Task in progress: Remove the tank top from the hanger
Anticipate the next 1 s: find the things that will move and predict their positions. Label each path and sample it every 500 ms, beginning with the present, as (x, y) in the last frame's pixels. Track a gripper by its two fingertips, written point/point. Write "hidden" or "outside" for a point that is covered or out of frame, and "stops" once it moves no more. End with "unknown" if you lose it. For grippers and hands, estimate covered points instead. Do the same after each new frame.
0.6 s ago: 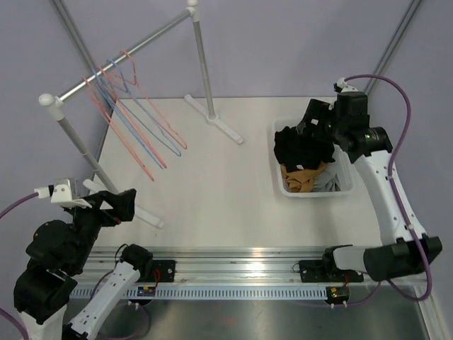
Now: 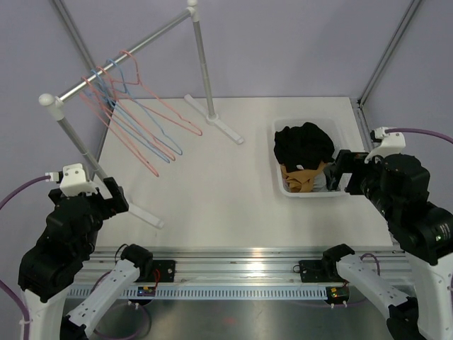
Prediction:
robot's left gripper: (87, 194)/(120, 187) (85, 202)/(118, 195) (88, 203)/(121, 196)
robot's right gripper: (326, 167)/(357, 167) (343, 188)/(376, 188) (338, 185)/(370, 184)

